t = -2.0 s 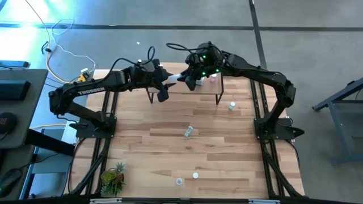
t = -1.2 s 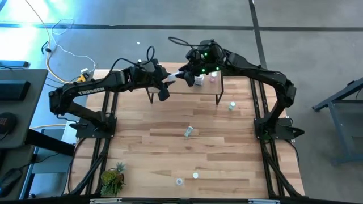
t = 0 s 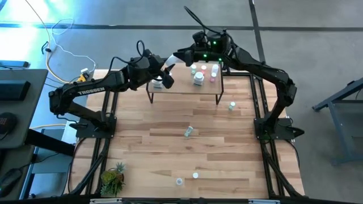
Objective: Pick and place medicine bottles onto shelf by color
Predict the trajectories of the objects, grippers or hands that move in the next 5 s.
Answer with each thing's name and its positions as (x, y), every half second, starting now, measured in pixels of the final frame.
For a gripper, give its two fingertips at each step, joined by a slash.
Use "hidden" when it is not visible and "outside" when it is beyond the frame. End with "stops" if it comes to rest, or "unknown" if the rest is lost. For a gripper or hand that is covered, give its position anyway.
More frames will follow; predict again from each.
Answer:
white medicine bottle: (172, 60) (172, 60) (172, 61) (172, 61) (174, 61) (176, 61) (178, 78) (180, 80) (182, 82) stops
robot's left gripper: (170, 59)/(174, 64) (170, 59)/(174, 64) (172, 60)/(176, 65) (172, 60)/(176, 65) (172, 62)/(177, 68) (167, 67)/(173, 75) (160, 70)/(166, 77) (155, 69)/(161, 76) stops
robot's right gripper: (174, 54)/(178, 51) (174, 55)/(179, 53) (173, 58)/(177, 56) (173, 58)/(175, 57) (174, 58)/(176, 57) (176, 59)/(179, 57) (175, 78)/(177, 75) (177, 82)/(179, 79) (180, 85)/(182, 81) (180, 84)/(183, 79) (180, 82)/(184, 76)

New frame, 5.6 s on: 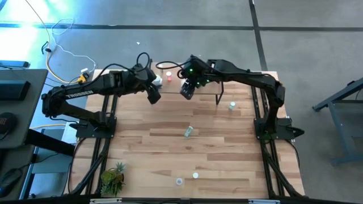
robot's left gripper: (156, 77)/(161, 85) (157, 81)/(162, 89) (159, 82)/(164, 90) (163, 94)/(167, 102) (164, 115)/(165, 125) (164, 139)/(164, 150) (171, 156)/(170, 167) (178, 166)/(177, 177) (182, 174)/(180, 184) (182, 177)/(180, 187) (181, 179)/(180, 187)
robot's right gripper: (182, 87)/(186, 82) (193, 92)/(196, 87) (211, 98)/(216, 94) (214, 106)/(220, 102) (214, 112)/(219, 109) (213, 114)/(218, 111) (212, 117)/(217, 113) stops

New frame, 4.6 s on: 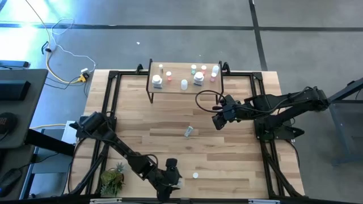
white medicine bottle: (179, 181) (179, 182) (181, 171) (182, 157) (178, 128) (174, 100) (170, 89) (172, 85) (173, 84) hidden hidden
robot's left gripper: (181, 178)/(179, 188) (181, 179)/(180, 186) (182, 176)/(182, 182) (185, 158)/(185, 164) (185, 130)/(185, 135) (177, 97)/(178, 103) (169, 87)/(172, 91) (173, 84)/(176, 87) (172, 82)/(176, 85) (169, 82)/(173, 85) (169, 81)/(174, 86)
robot's right gripper: (212, 117)/(218, 113) (212, 117)/(218, 113) (212, 117)/(217, 114) (209, 120)/(215, 116) (206, 119)/(212, 116) (204, 102)/(210, 99) (206, 78)/(212, 75) (216, 53)/(223, 49) (221, 51)/(228, 46) stops

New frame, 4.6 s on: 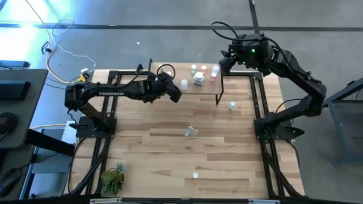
robot's left gripper: (169, 82)/(173, 85) (168, 81)/(175, 86) (171, 82)/(178, 88) (173, 73)/(180, 80) (171, 71)/(178, 78) (165, 72)/(172, 79) (167, 85)/(173, 92) (171, 82)/(177, 89) stops
robot's right gripper: (221, 51)/(228, 46) (222, 52)/(229, 47) (227, 54)/(234, 49) (233, 61)/(240, 56) (239, 70)/(246, 66) (241, 80)/(248, 78) (240, 91)/(246, 90) (235, 100)/(241, 100) (231, 103)/(237, 103) stops

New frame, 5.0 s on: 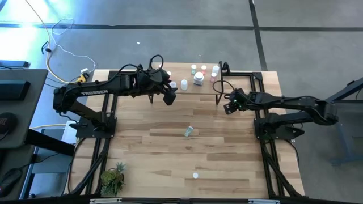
robot's right gripper: (229, 105)/(235, 103) (230, 104)/(233, 103) (231, 108)/(234, 108) (230, 107)/(233, 106) (230, 89)/(233, 87) (219, 80)/(222, 78) (211, 89)/(213, 86) (207, 86)/(210, 84) stops

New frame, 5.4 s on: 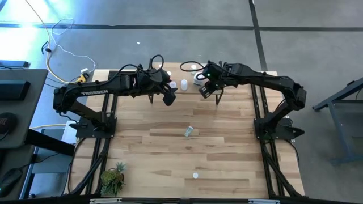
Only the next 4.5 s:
robot's left gripper: (171, 81)/(177, 88) (172, 82)/(177, 89) (172, 84)/(177, 91) (173, 84)/(178, 92) (170, 93)/(176, 100) (172, 113)/(178, 120) (177, 125)/(183, 132) (181, 129)/(187, 135) stops
robot's right gripper: (207, 86)/(210, 84) (207, 86)/(211, 83) (207, 85)/(212, 82) (208, 82)/(212, 78) (207, 79)/(212, 75) (209, 80)/(213, 76) stops

